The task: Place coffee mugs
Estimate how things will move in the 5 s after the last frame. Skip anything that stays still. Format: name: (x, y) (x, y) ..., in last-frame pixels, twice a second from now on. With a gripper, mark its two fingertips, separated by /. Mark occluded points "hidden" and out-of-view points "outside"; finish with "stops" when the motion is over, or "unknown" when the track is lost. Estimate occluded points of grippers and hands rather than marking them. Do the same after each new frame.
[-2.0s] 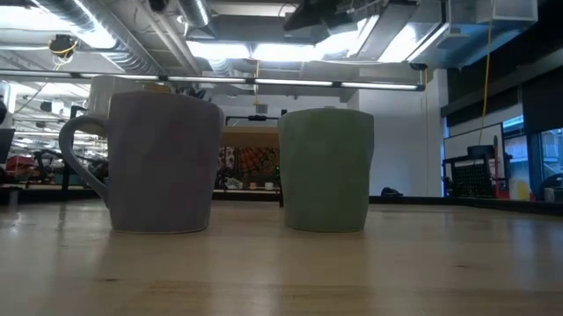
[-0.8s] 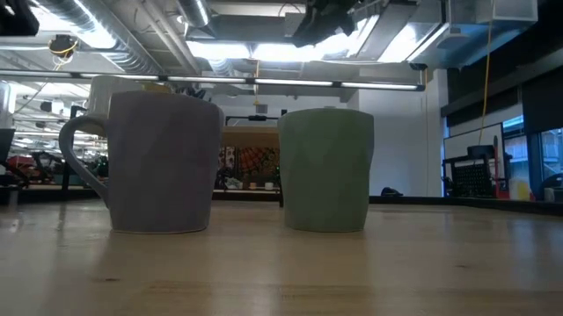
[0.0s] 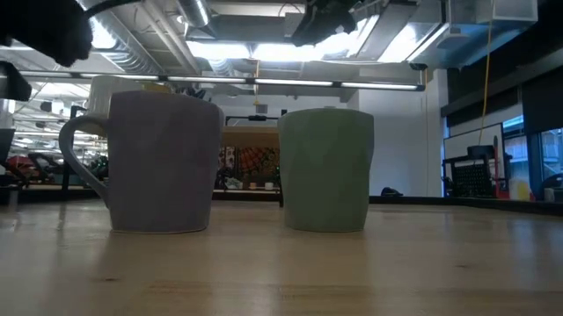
blue floral mug: hidden (18, 66) (86, 30) (183, 26) (189, 61) (185, 77) (180, 87) (176, 93) stops
robot's left gripper: outside outside (111, 40)/(114, 38) (167, 41)/(169, 40) (176, 71)/(178, 70) (168, 81)/(170, 81) (158, 92)/(160, 92) (155, 95)/(156, 95) (156, 97)/(158, 97) stops
robot's right gripper: (295, 45)/(292, 42) (301, 50)/(297, 47) (306, 55)/(302, 52) stops

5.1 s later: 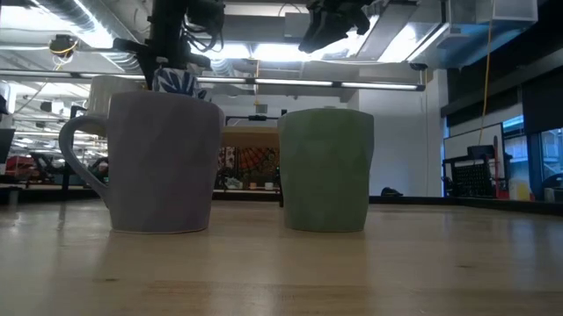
purple faceted mug: (159, 162) (159, 162) (159, 162) (159, 162) (159, 162) (159, 162) (159, 162) (159, 162) (159, 162) (160, 161) (173, 148)
robot's left gripper: (153, 96)/(161, 98) (152, 94)/(160, 96) (148, 82)/(157, 83) (148, 71)/(156, 72) (148, 70)/(157, 71) (147, 65)/(155, 65) outside outside (134, 75)/(134, 59) (147, 134)/(158, 122) (158, 149)/(160, 148)
robot's right gripper: (305, 53)/(301, 51) (305, 53)/(301, 51) (294, 44)/(290, 44) (251, 35)/(251, 33) (222, 70)/(224, 68) (218, 81)/(219, 80) (276, 54)/(276, 54) (342, 77)/(335, 77) (357, 91)/(342, 92) (358, 79)/(345, 80) (365, 77)/(354, 76)

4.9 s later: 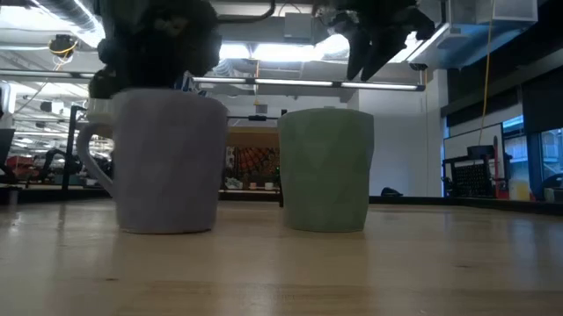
purple faceted mug: (165, 161) (204, 96) (242, 32) (236, 64) (239, 90) (235, 93) (235, 94) (236, 99) stops
robot's left gripper: (155, 147)/(159, 145) (214, 89)/(216, 87) (222, 33)/(224, 32) (221, 62)/(222, 61) (225, 84)/(227, 84) (221, 87)/(222, 86) (221, 88)/(223, 88) (223, 92)/(224, 92) (221, 92)/(224, 92) (221, 92)/(228, 91) (228, 67)/(235, 63)
robot's right gripper: (363, 80)/(351, 79) (370, 63)/(360, 60) (369, 63)/(359, 60) (367, 62)/(358, 59) (365, 61)/(356, 58) stops

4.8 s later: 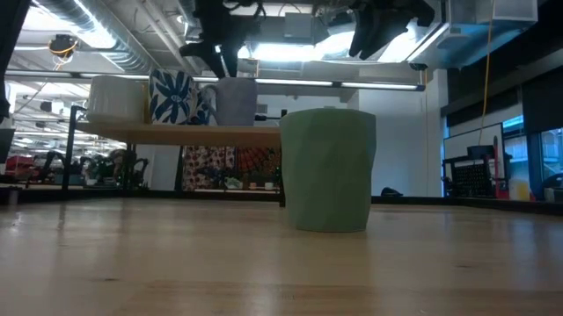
robot's left gripper: (225, 83)/(233, 81) (239, 40)/(239, 39) outside outside outside stops
robot's right gripper: (361, 59)/(352, 56) (360, 58)/(351, 55) (269, 42)/(268, 40) (243, 86)/(243, 86) (233, 96)/(233, 96) (245, 103)/(245, 103) (237, 90)/(237, 90) (221, 92)/(221, 92) (216, 93)/(216, 93) (213, 91)/(213, 91) (241, 29)/(241, 29)

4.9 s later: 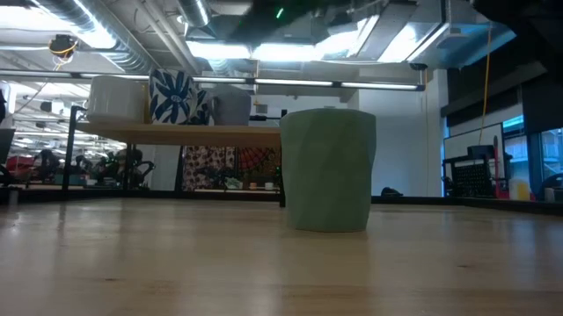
green faceted mug: (328, 169) (328, 169) (327, 169) (325, 169) (320, 162) (299, 112) (279, 62) (253, 70) (234, 88) (225, 98) (221, 101)
robot's left gripper: outside outside (306, 72)/(295, 62) (308, 114)/(293, 106) (291, 106)/(264, 95) (287, 160)/(274, 159) (273, 64)/(271, 63) (246, 52)/(247, 51) (230, 82)/(230, 82) (222, 93)/(222, 92) (221, 97)/(221, 96)
robot's right gripper: (224, 43)/(224, 43) outside outside outside outside stops

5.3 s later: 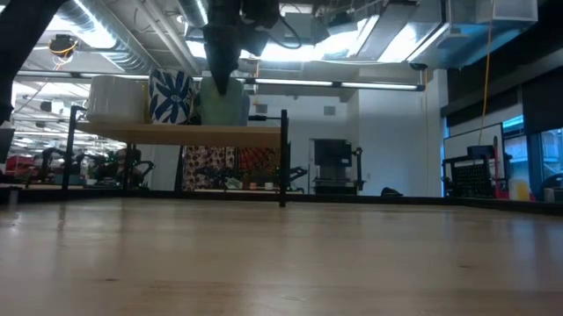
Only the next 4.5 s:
robot's left gripper: (222, 97)/(222, 95) (225, 94)/(224, 93) (224, 74)/(223, 71) (219, 2)/outside outside outside (113, 21)/(108, 4) (153, 83)/(146, 66) (153, 90)/(147, 75) (153, 91)/(146, 76)
robot's right gripper: outside outside outside outside outside outside/(442, 0) (421, 36)/(421, 37) (421, 63)/(420, 64) (439, 27)/(439, 28) (431, 89)/(431, 89)

